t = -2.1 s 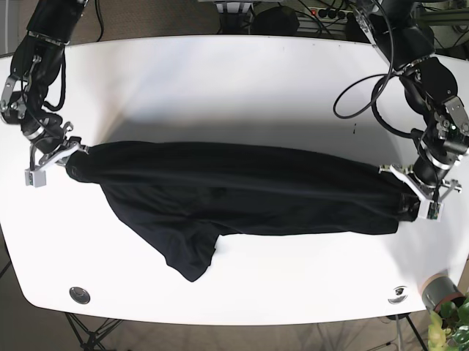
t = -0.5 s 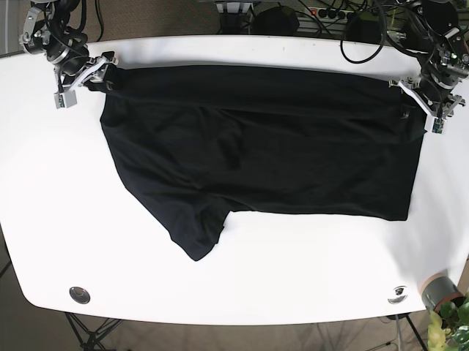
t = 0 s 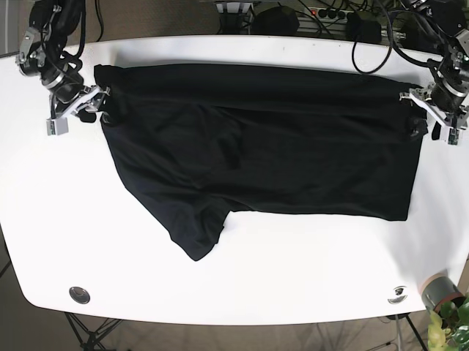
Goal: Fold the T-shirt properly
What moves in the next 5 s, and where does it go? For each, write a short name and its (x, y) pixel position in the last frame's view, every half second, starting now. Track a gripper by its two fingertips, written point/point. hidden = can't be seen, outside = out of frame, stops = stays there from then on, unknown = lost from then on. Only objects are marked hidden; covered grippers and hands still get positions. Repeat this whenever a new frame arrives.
black T-shirt: (254, 143) (254, 143) (254, 143) (254, 143) (254, 143) (254, 143) (254, 143) (254, 143) (254, 141) (252, 225) (247, 304)
robot's left gripper: (432, 138)/(411, 134) (434, 144)/(413, 140) (434, 144)/(413, 140) (439, 146)/(417, 142) (442, 176)/(424, 176) (428, 186)/(406, 193) (403, 191)/(381, 194) (386, 193)/(386, 193) (395, 206)/(394, 206) (393, 279)/(391, 279) outside
robot's right gripper: (115, 123)/(94, 122) (117, 164)/(95, 162) (132, 169)/(111, 169) (162, 175)/(141, 175) (150, 175)/(149, 175) (150, 175)/(149, 175) (150, 175)/(149, 175) (150, 175)/(149, 175) (142, 183)/(140, 183) (108, 258)/(106, 259) outside

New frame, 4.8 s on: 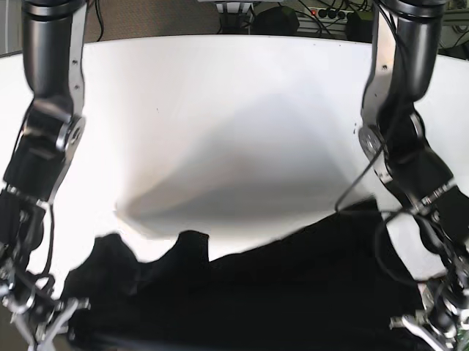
black T-shirt: (254, 295) (238, 317) (234, 268) (231, 218) (234, 183) (234, 169) (232, 165) (232, 165) (232, 165) (233, 164) (235, 163)
robot's left gripper: outside outside (425, 263)/(424, 262) (412, 182)/(412, 182) (415, 136)/(414, 135) (421, 127)/(400, 125) (421, 166)/(398, 162) (398, 162)/(377, 157) (390, 145)/(370, 142) (393, 140)/(374, 137) (392, 134)/(373, 131)
robot's right gripper: (80, 331)/(78, 332) outside (64, 242)/(62, 242) (87, 162)/(85, 163) (99, 116)/(97, 116) (110, 95)/(88, 96) (96, 98)/(75, 97) (115, 116)/(93, 118) (141, 148)/(117, 154) (150, 159)/(127, 163) (164, 159)/(153, 162)

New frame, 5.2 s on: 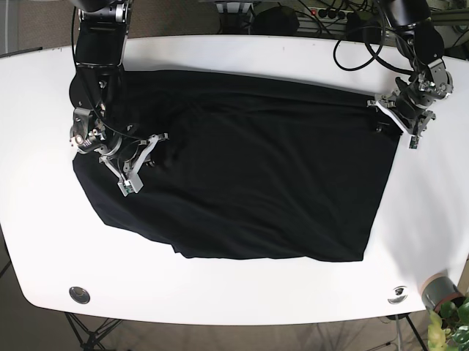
black T-shirt: (235, 162) (239, 163) (243, 163) (245, 163) (245, 163) (244, 163) (243, 162) (243, 162) (246, 157) (251, 151) (251, 139)
robot's left gripper: (394, 132)/(375, 129) (402, 127)/(383, 124) (402, 127)/(383, 124) (402, 127)/(383, 124) (402, 127)/(383, 124) (402, 127)/(383, 124) (402, 125)/(383, 122) (402, 125)/(383, 122) (402, 125)/(383, 122) (411, 97)/(392, 95) (419, 78)/(399, 75)
robot's right gripper: (159, 162)/(157, 163) (144, 183)/(142, 183) (152, 188)/(134, 191) (135, 134)/(110, 140) (118, 92)/(95, 94) (104, 82)/(93, 82) (84, 86)/(80, 86) (86, 87)/(62, 90) (115, 94)/(90, 97) (108, 90)/(105, 91) (112, 78)/(91, 81)

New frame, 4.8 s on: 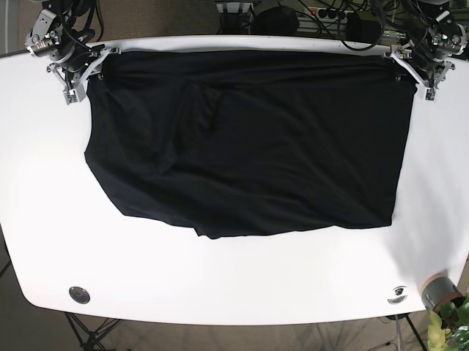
robot's left gripper: (413, 79)/(393, 76) (428, 95)/(402, 91) (440, 142)/(413, 140) (441, 171)/(415, 174) (437, 161)/(411, 164) (434, 162)/(408, 165) (433, 170)/(408, 174) (419, 206)/(397, 211) (407, 211)/(382, 217) (385, 212)/(363, 217) (374, 214)/(373, 215)
robot's right gripper: (106, 77)/(99, 79) (111, 92)/(82, 98) (112, 134)/(83, 141) (123, 185)/(96, 190) (133, 219)/(108, 222) (142, 210)/(118, 212) (141, 209)/(138, 209) (141, 209)/(139, 209) (142, 210)/(140, 210) (142, 210)/(140, 210) (139, 214)/(137, 214)

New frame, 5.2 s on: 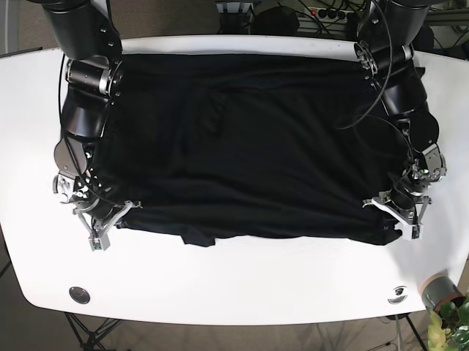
black T-shirt: (251, 146) (251, 148) (251, 136) (246, 117) (239, 111) (239, 110) (241, 110) stops
robot's left gripper: (383, 227)/(382, 227) (395, 221)/(393, 221) (399, 199)/(397, 198) (394, 162)/(393, 162) (390, 134)/(389, 134) (410, 132)/(388, 126) (411, 155)/(389, 149) (394, 134)/(374, 129) (396, 129)/(377, 125) stops
robot's right gripper: (128, 222)/(126, 222) (108, 226)/(106, 226) (92, 197)/(89, 198) (93, 151)/(91, 151) (97, 125)/(94, 125) (107, 115)/(81, 118) (118, 152)/(91, 156) (151, 167)/(126, 170) (164, 171)/(142, 173) (164, 164)/(162, 164) (134, 162)/(132, 162)

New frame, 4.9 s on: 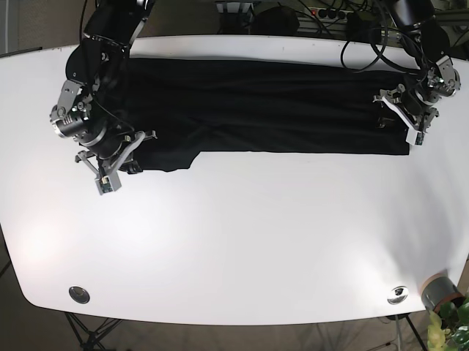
black T-shirt: (243, 108) (245, 108) (245, 108) (245, 108) (245, 108) (245, 134) (242, 142) (242, 143) stops
robot's left gripper: (396, 129)/(377, 125) (391, 133)/(372, 129) (392, 133)/(373, 128) (392, 133)/(373, 128) (392, 133)/(373, 128) (392, 139)/(373, 134) (403, 162)/(383, 158) (435, 145)/(408, 147) (412, 130)/(388, 134) (389, 138)/(382, 139) (391, 148)/(387, 148)
robot's right gripper: (139, 168)/(137, 168) (118, 133)/(117, 133) (104, 109)/(98, 109) (132, 118)/(101, 122) (158, 102)/(126, 108) (153, 145)/(125, 148) (149, 155)/(121, 158) stops

